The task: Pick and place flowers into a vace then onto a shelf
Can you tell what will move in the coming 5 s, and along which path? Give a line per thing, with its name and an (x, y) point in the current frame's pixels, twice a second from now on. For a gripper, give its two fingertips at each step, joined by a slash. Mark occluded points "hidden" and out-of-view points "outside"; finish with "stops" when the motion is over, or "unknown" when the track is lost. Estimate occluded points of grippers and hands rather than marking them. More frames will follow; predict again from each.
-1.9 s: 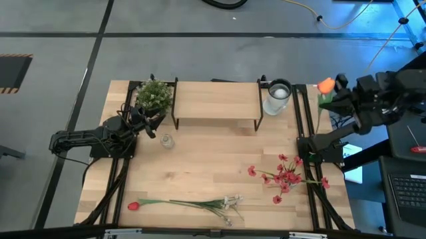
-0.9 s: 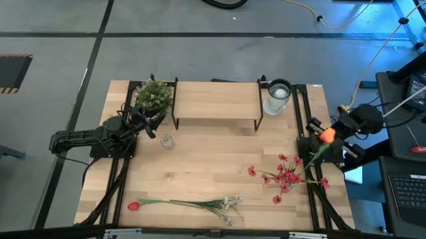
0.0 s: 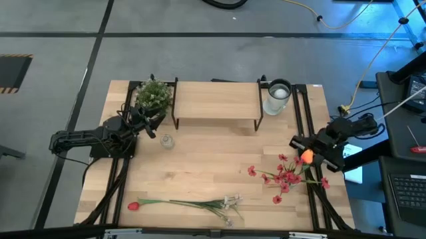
orange tulip: (301, 169) (294, 175) (293, 175) (293, 174) (293, 172) (294, 171) (295, 169) (296, 168) (296, 169) (296, 171) (294, 175)
robot's right gripper: (305, 170)/(305, 170) (297, 176)/(296, 176) (297, 177)/(295, 176) (297, 177)/(295, 176) (297, 176)/(290, 173) (300, 178)/(289, 173) (301, 170)/(293, 163) (299, 173)/(294, 167) (306, 166)/(306, 159) (303, 176)/(300, 168) (305, 183)/(303, 174)

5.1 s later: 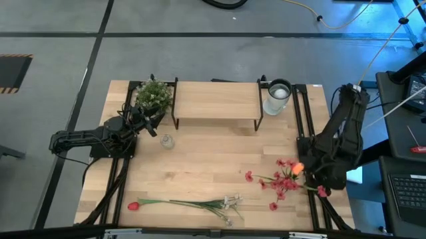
orange tulip: (294, 176) (296, 169) (296, 169) (296, 170) (296, 170) (296, 169) (293, 167) (292, 165) (299, 155) (305, 128) (291, 96)
pink flower bunch: (286, 183) (288, 181) (288, 181) (286, 181) (284, 180) (284, 179) (286, 177) (286, 177) (291, 153) (294, 113) (280, 74)
small glass vase: (288, 183) (288, 183) (288, 183) (288, 183) (288, 183) (288, 183) (288, 183) (288, 183) (286, 179) (278, 150) (257, 115)
robot's right gripper: (305, 185)/(304, 176) (303, 186)/(304, 178) (302, 189)/(305, 181) (300, 189)/(303, 179) (299, 194)/(302, 182) (294, 191)/(297, 180) (287, 185)/(291, 174) (286, 184)/(289, 177) (284, 184)/(286, 179) (275, 150)/(279, 146) (255, 112)/(259, 107)

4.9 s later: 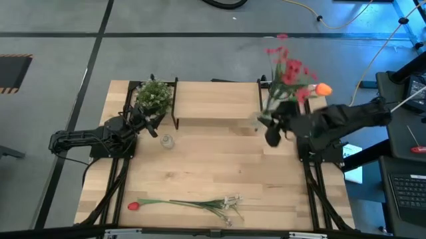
orange tulip: (295, 102) (275, 75) (260, 72) stops
pink flower bunch: (283, 78) (268, 56) (248, 57) (243, 55) (246, 57) (247, 58) (248, 58) (248, 58) (247, 58) (244, 58) (243, 58)
small glass vase: (260, 120) (247, 96) (245, 91) (245, 91) (244, 94) stops
robot's right gripper: (258, 119)/(262, 114) (245, 93)/(248, 89) (241, 91)/(245, 87) (240, 88)/(244, 85) (239, 90)/(244, 87) (239, 91)/(245, 87) (238, 93)/(244, 89) (237, 96)/(247, 89) (240, 99)/(252, 91) (244, 103)/(256, 95) (249, 114)/(258, 102)

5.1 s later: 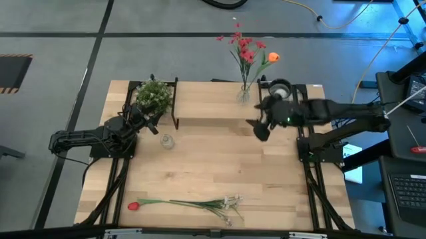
white flower bunch: (214, 206) (214, 206) (214, 206) (214, 206) (214, 206) (214, 206) (214, 206) (213, 206) (213, 205) (214, 197) (210, 163)
robot's left gripper: (158, 103)/(164, 109) (163, 108)/(166, 115) (178, 119)/(179, 130) (202, 164)/(200, 176) (207, 195)/(205, 206) (205, 195)/(203, 206) (203, 195)/(201, 206) (201, 196)/(200, 204) (200, 198)/(200, 201) (200, 199)/(200, 199) (200, 165)/(200, 165)
robot's right gripper: (246, 120)/(255, 107) (236, 142)/(241, 127) (239, 144)/(242, 130) (245, 153)/(248, 140) stops

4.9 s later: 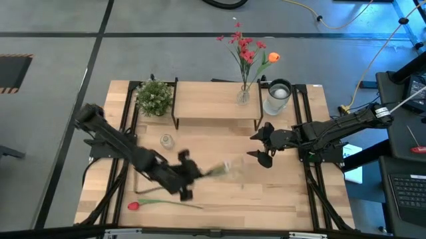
white flower bunch: (216, 173) (186, 122) (171, 113) (163, 109) (164, 112) (170, 119) (172, 119) (170, 119) (167, 122) (168, 124) (172, 121)
robot's left gripper: (204, 176)/(204, 176) (181, 134)/(181, 134) (171, 124)/(171, 124) (169, 122)/(169, 122) (170, 124)/(170, 124) (171, 128)/(171, 128) (172, 129)/(172, 130) (169, 125)/(171, 128) (169, 124)/(172, 129) (171, 129)/(174, 136) (169, 130)/(172, 137)
robot's right gripper: (247, 154)/(250, 140) (246, 150)/(249, 136) (244, 147)/(249, 133) stops

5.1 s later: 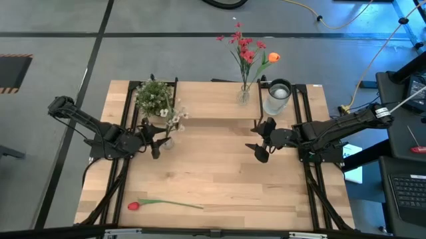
red tulip: (162, 204) (162, 204) (162, 204) (162, 204) (162, 204) (162, 204) (162, 204) (164, 200) (158, 183) (169, 159) (172, 133)
robot's left gripper: (168, 130)/(171, 138) (162, 131)/(164, 138) (161, 155)/(160, 162) (162, 183)/(162, 191) (162, 198)/(161, 207) (156, 201)/(156, 208) (157, 201)/(157, 203) (157, 200)/(157, 200) (153, 174)/(153, 174) (172, 161)/(172, 161) (172, 122)/(172, 122)

